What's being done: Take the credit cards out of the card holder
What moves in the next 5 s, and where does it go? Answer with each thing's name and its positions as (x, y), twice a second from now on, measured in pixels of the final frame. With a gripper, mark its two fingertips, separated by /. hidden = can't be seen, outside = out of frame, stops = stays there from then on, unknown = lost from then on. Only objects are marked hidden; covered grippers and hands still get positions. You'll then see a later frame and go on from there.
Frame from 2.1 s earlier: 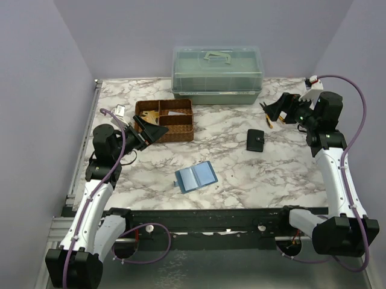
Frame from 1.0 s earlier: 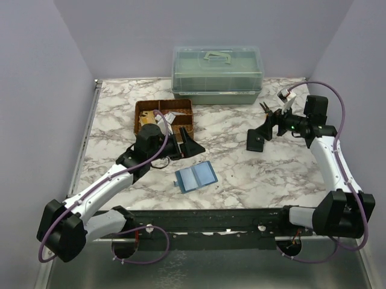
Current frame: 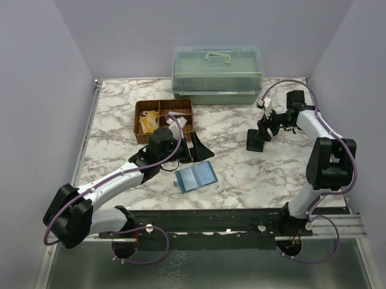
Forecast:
black card holder: (255, 140) (255, 140) (255, 140) (256, 141) (254, 144) (247, 144) (242, 145) (240, 144) (229, 147) (224, 142) (224, 145)
robot's left gripper: (201, 156)/(214, 155) (203, 158)/(216, 156) (205, 161)/(218, 159) (210, 160)/(223, 158) (218, 159)/(232, 158) (227, 157)/(239, 152) (233, 155)/(242, 147) (239, 148)/(239, 147) (228, 151)/(229, 150) (223, 147)/(223, 147) (222, 150)/(222, 150)
robot's right gripper: (255, 138)/(261, 128) (255, 140)/(261, 133) (255, 139)/(260, 134) (256, 137)/(257, 137) (254, 134)/(254, 134) (243, 138)/(243, 138) (242, 138)/(242, 138) (241, 138)/(241, 138) (243, 137)/(243, 137) (237, 142)/(242, 136) (234, 144)/(236, 137)

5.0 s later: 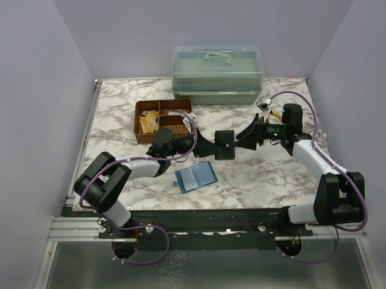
black card holder: (224, 145) (229, 146) (231, 146) (229, 132) (230, 125) (229, 124) (228, 128) (226, 133) (223, 138) (221, 142) (220, 144)
robot's left gripper: (222, 149)/(222, 150) (224, 150)/(224, 150) (226, 149)/(225, 150) (209, 134)/(212, 137) (199, 134)/(212, 141) (204, 132)/(221, 139) (196, 134)/(212, 142) (195, 144)/(208, 155) (198, 148)/(204, 156) (199, 148)/(204, 156) (203, 154)/(203, 154)
robot's right gripper: (234, 144)/(236, 137) (240, 149)/(236, 141) (238, 147)/(238, 146) (237, 131)/(237, 131) (241, 124)/(241, 124) (243, 127)/(243, 127) (240, 136)/(240, 135) (238, 143)/(238, 142) stops

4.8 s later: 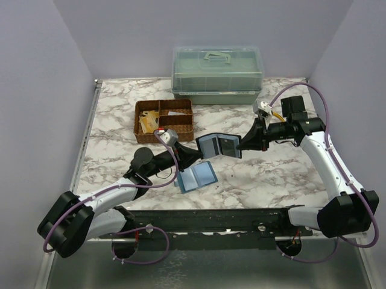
black card holder: (219, 146) (220, 144) (220, 144) (219, 146) (219, 148) (219, 148) (220, 148) (218, 147) (216, 146) (214, 149) (212, 154)
robot's left gripper: (203, 153)/(203, 154) (202, 150)/(204, 155) (206, 151)/(206, 151) (211, 145)/(211, 145) (214, 150)/(214, 150) (219, 148)/(219, 148) (221, 149)/(221, 149) (218, 148)/(218, 148) (210, 149)/(210, 149) (210, 152)/(210, 152) (208, 156)/(208, 156)
robot's right gripper: (237, 146)/(237, 145) (236, 145)/(236, 144) (236, 142)/(236, 142) (238, 138)/(245, 126) (232, 153)/(235, 144) (222, 154)/(226, 146) (221, 154)/(225, 147) (221, 153)/(224, 147) (222, 152)/(226, 145) (223, 154)/(225, 145) (225, 154)/(226, 147)

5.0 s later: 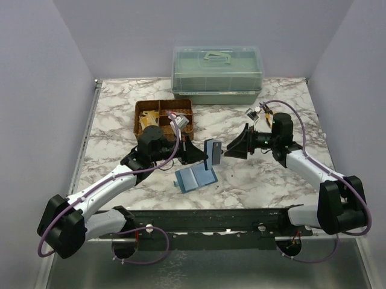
black card holder: (212, 154) (214, 152) (215, 151) (216, 151) (216, 151) (217, 150) (218, 149) (220, 145) (226, 143) (230, 155) (223, 159)
robot's left gripper: (208, 156)/(208, 156) (209, 156)/(209, 156) (210, 154)/(210, 154) (211, 153)/(211, 153) (211, 153)/(211, 153) (211, 153)/(211, 153) (206, 151)/(209, 154) (193, 145)/(201, 150) (209, 150)/(219, 154) (198, 161)/(208, 164) (199, 171)/(208, 169)
robot's right gripper: (225, 154)/(226, 147) (224, 153)/(225, 150) (225, 154)/(224, 152) (226, 154)/(224, 153) (226, 155)/(224, 153) (226, 154)/(225, 153) (228, 149)/(228, 149) (229, 141)/(229, 141) (233, 125)/(233, 125) (234, 153)/(234, 153) (224, 156)/(224, 156)

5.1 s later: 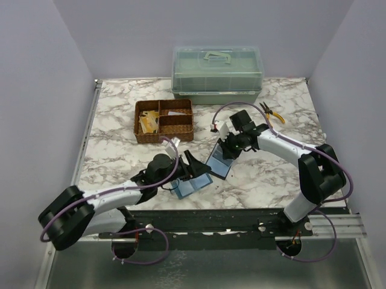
robot's left gripper: (202, 170)/(210, 168) (214, 162)/(219, 158) (217, 158)/(220, 156) (220, 154)/(222, 152) (221, 152)/(223, 150) (222, 151)/(224, 149) (224, 150)/(224, 150) (224, 150)/(225, 149) (225, 150)/(226, 149) stops
robot's right gripper: (224, 157)/(224, 157) (227, 155)/(227, 155) (229, 155)/(229, 155) (230, 153)/(230, 153) (231, 152)/(231, 152) (232, 151)/(232, 151) (233, 150)/(233, 150) stops

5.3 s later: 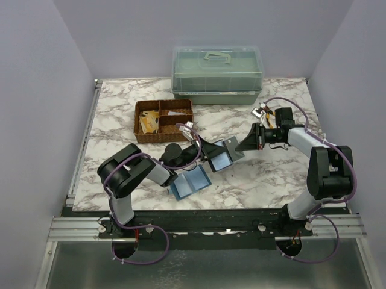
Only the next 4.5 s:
black card holder: (226, 154) (226, 154) (227, 154) (228, 151) (227, 156) (226, 162) (224, 164) (224, 164) (224, 165) (220, 163)
robot's left gripper: (226, 149)/(226, 149) (224, 150)/(224, 150) (223, 149)/(224, 149) (208, 126)/(216, 132) (217, 125)/(223, 135) (221, 138)/(225, 148) (221, 141)/(223, 153) (223, 146)/(225, 155) (225, 155)/(226, 158) (220, 157)/(220, 157)
robot's right gripper: (235, 148)/(235, 148) (235, 148)/(235, 148) (235, 149)/(235, 149) (242, 134)/(242, 134) (234, 146)/(234, 146) (231, 154)/(231, 154) (231, 157)/(231, 157) (230, 158)/(230, 158) (229, 158)/(229, 158) (228, 163)/(228, 147)

